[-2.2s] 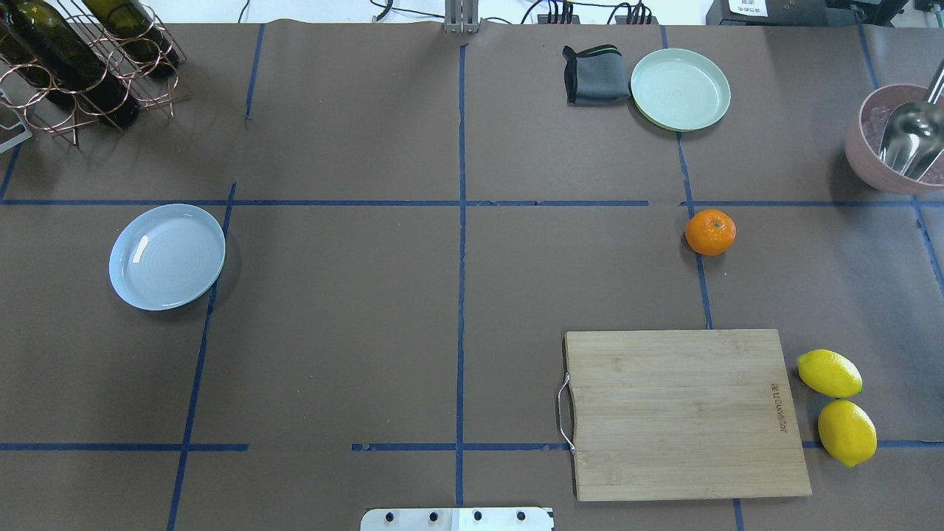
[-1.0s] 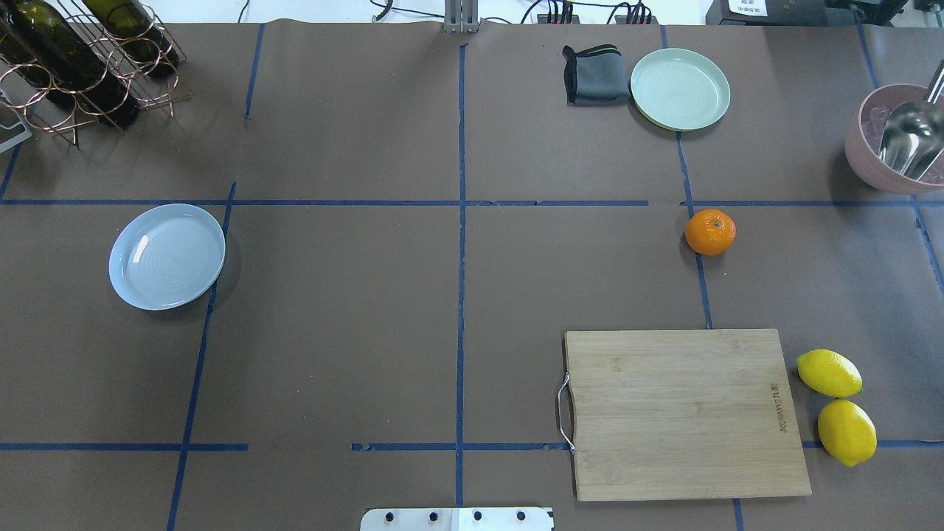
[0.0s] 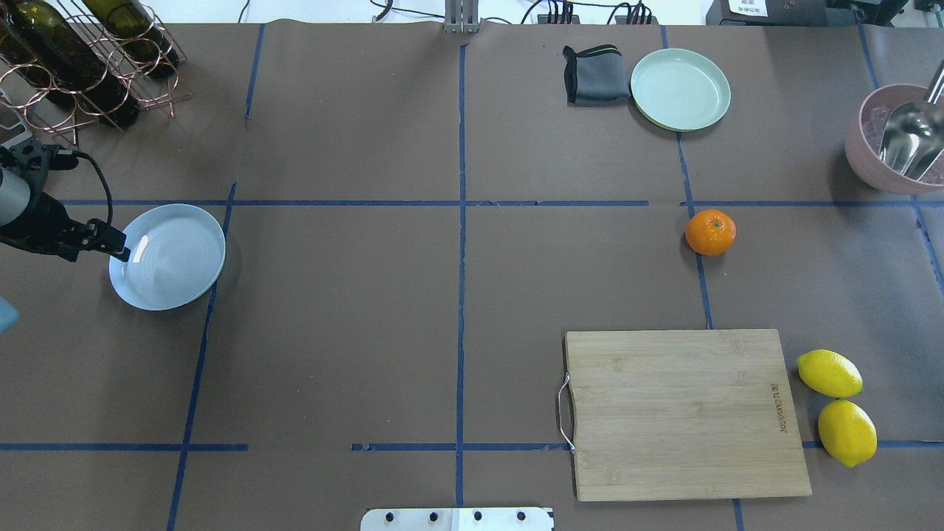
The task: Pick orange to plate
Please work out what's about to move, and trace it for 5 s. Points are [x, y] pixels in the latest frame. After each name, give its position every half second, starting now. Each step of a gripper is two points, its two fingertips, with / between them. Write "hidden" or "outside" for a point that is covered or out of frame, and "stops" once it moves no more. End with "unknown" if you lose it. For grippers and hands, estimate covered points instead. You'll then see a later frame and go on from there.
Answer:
light blue plate: [168, 257] [168, 257] [173, 258] [200, 260] [314, 228] [395, 253] [461, 278] stops
robot's left gripper: [75, 255]/[123, 256] [88, 265]/[131, 266] [103, 267]/[126, 268] [145, 257]/[146, 257] [265, 234]/[267, 233] [385, 267]/[387, 267] [404, 284]/[406, 283] [392, 277]/[422, 270] [388, 262]/[429, 249] stops
robot's right gripper: outside outside outside outside outside outside outside [882, 199]/[928, 193] [753, 202]/[804, 201] [698, 210]/[749, 214] [692, 220]/[743, 225]

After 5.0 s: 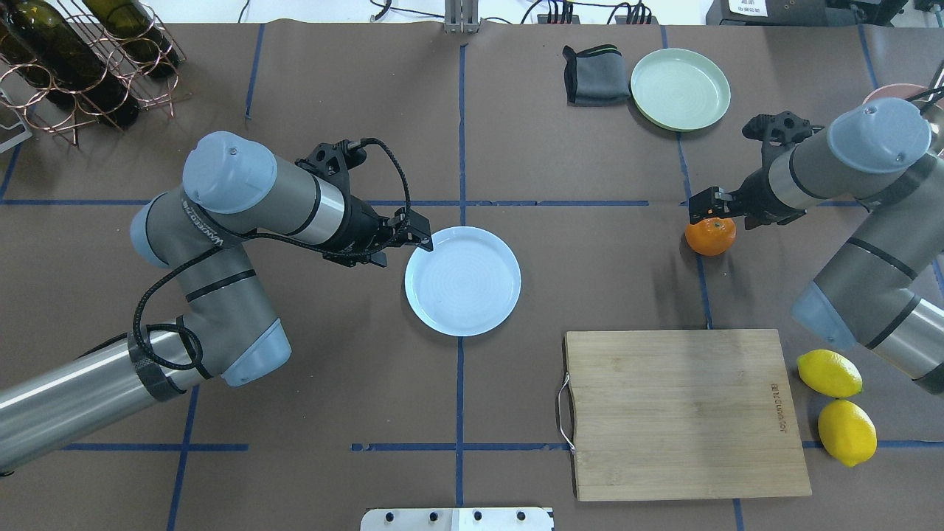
orange: [711, 232] [711, 232] [705, 229] [668, 217] [588, 239] [509, 260] [465, 273] stops
robot's left gripper: [385, 259]/[427, 246] [382, 261]/[424, 247] [381, 261]/[423, 248] [367, 240]/[411, 225] [318, 226]/[360, 209] [303, 229]/[344, 212] [302, 229]/[343, 212] [302, 230]/[343, 213] [297, 230]/[339, 213] [243, 239]/[284, 230] [60, 199]/[105, 213]
robot's right gripper: [692, 220]/[743, 224] [685, 232]/[734, 236] [681, 233]/[727, 237] [630, 216]/[672, 220] [495, 247]/[538, 255] [443, 271]/[487, 278] [442, 273]/[485, 279] [444, 272]/[489, 279] [443, 263]/[496, 272] [574, 202]/[627, 218] [802, 181]/[854, 182]

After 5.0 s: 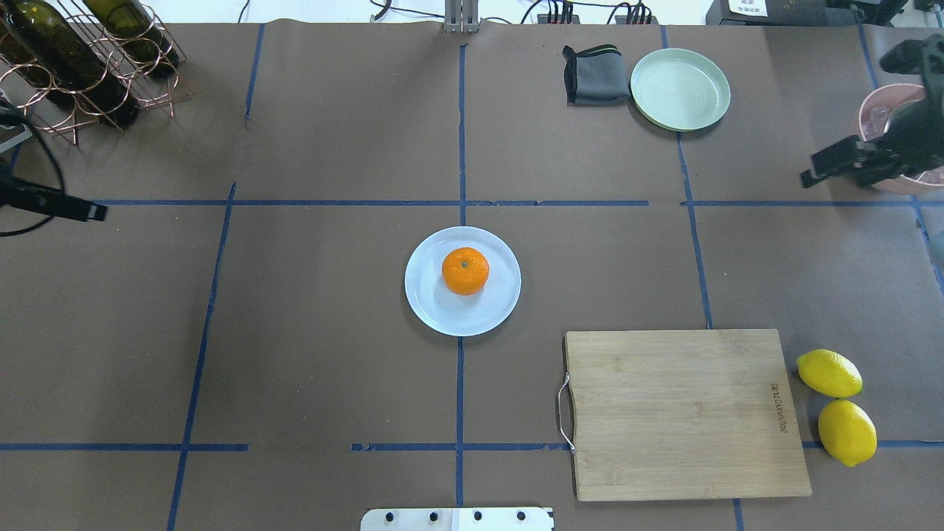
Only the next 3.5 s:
robot's left gripper: [64, 200]/[109, 214] outside outside outside outside outside stops
robot's right gripper: [798, 181]/[850, 182] outside outside outside outside outside outside outside

